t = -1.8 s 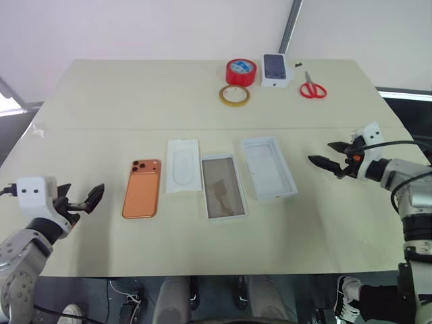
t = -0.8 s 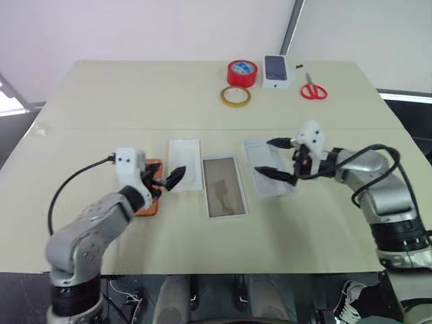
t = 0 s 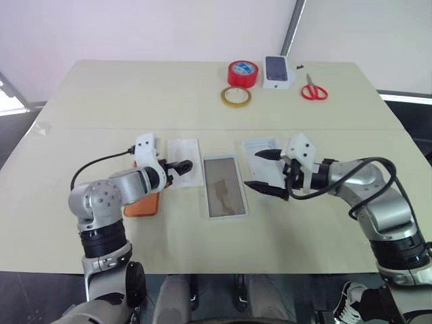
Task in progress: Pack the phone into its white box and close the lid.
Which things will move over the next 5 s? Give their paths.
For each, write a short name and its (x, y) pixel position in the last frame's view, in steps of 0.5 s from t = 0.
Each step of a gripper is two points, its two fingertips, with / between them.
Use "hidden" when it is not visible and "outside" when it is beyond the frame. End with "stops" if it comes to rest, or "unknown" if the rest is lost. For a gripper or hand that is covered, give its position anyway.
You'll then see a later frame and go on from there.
white insert tray: (185, 163) (184, 164) (187, 164) (177, 155) (166, 143) (185, 145) (203, 147) (215, 155) (215, 161) (213, 163) (212, 164)
white box base with brown interior: (224, 186) (224, 186) (226, 186) (228, 186) (228, 185) (223, 177) (219, 169) (217, 166) (217, 166) stops
left gripper: (192, 163)/(178, 170) (190, 163)/(177, 170) (187, 169)/(179, 173) (170, 165)/(167, 166) (157, 152)/(155, 155) (175, 152)/(173, 157) (192, 152)/(191, 159) (204, 158)/(203, 165) (212, 158)/(203, 164) (196, 146)/(179, 151) (160, 167)/(138, 161)
right gripper: (244, 183)/(254, 155) (245, 191)/(252, 160) (244, 205)/(248, 170) (233, 218)/(233, 191) (222, 215)/(223, 208) (231, 199)/(233, 186) (239, 182)/(244, 165) (246, 176)/(251, 157) (246, 169)/(253, 151) (231, 153)/(235, 144) (215, 149)/(217, 146)

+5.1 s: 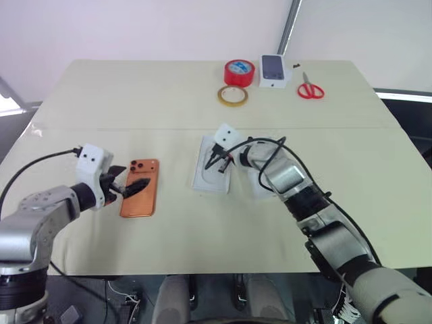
orange phone: (142, 188) (142, 188) (142, 188) (142, 188) (144, 187) (145, 185) (145, 184) (140, 184) (144, 185) (149, 182) (146, 163)
left gripper: (151, 180)/(126, 168) (157, 186)/(133, 173) (153, 186)/(130, 184) (150, 187)/(127, 193) (153, 185)/(131, 193) (154, 180)/(134, 189) (153, 176)/(135, 187) (154, 179)/(135, 189) (147, 185)/(140, 190) (145, 182)/(141, 186) (142, 165)/(138, 169)
right gripper: (213, 151)/(214, 148) (208, 153)/(209, 150) (180, 173)/(181, 170) (155, 191)/(155, 188) (158, 189)/(158, 185) (159, 187)/(159, 184) (160, 186)/(160, 182) (157, 188)/(157, 185) (171, 178)/(171, 176) (185, 180)/(186, 178) (199, 169)/(200, 167)

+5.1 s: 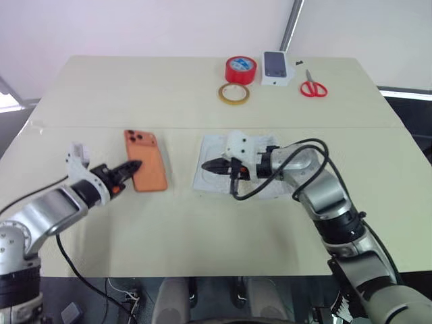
orange phone: (146, 161) (205, 146) (217, 158) (217, 161) (216, 164) (224, 168) (232, 171) (263, 184) (271, 190) (266, 189) (266, 189)
white insert tray: (214, 165) (214, 165) (214, 165) (214, 165) (216, 165) (224, 169) (232, 172) (263, 184) (271, 190) (266, 190) (266, 190)
white box base with brown interior: (214, 165) (214, 165) (214, 165) (214, 165) (216, 166) (224, 169) (232, 172) (263, 186) (271, 191) (267, 191) (267, 191)
white box lid with orange phone picture: (269, 167) (269, 167) (269, 167) (269, 167) (270, 168) (274, 169) (279, 170) (302, 172) (308, 171) (302, 169) (303, 169)
left gripper: (142, 162)/(138, 167) (202, 147)/(198, 151) (216, 157)/(210, 160) (217, 152)/(207, 158) (208, 149)/(205, 151) (212, 159)/(209, 161) (215, 169)/(214, 171) (243, 182)/(242, 184) (251, 189)/(250, 190) (232, 176)/(231, 178) (215, 189)/(213, 190)
right gripper: (201, 167)/(202, 165) (234, 160)/(234, 158) (250, 161)/(250, 159) (250, 158)/(250, 156) (252, 159)/(252, 157) (252, 167)/(252, 165) (252, 175)/(252, 172) (280, 189)/(280, 186) (289, 192)/(289, 189) (298, 182)/(300, 180) (290, 183)/(301, 174)

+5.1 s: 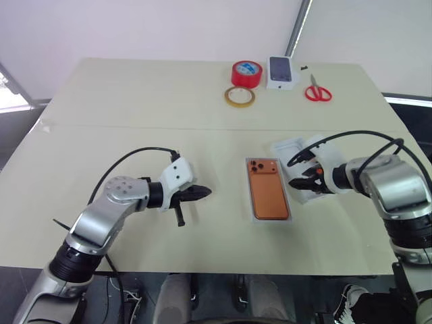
white box lid with orange phone picture: (304, 169) (301, 162) (294, 113) (215, 169) (237, 180) (261, 187) (262, 187) (267, 187) (270, 188) stops
left gripper: (211, 191)/(210, 192) (213, 189)/(211, 190) (196, 176)/(195, 178) (194, 159)/(193, 161) (227, 167)/(226, 169) (250, 175)/(249, 176) (229, 170)/(227, 171) (244, 186)/(242, 187) (248, 183)/(246, 184) (253, 179)/(251, 180) (260, 175)/(258, 176)
right gripper: (289, 183)/(302, 173) (283, 174)/(290, 172) (282, 124)/(286, 125) (204, 169)/(208, 169) (235, 163)/(239, 164) (283, 154)/(285, 153) (288, 172)/(290, 170) (285, 179)/(287, 177) (288, 180)/(290, 178) (289, 190)/(290, 188) (288, 204)/(290, 202)

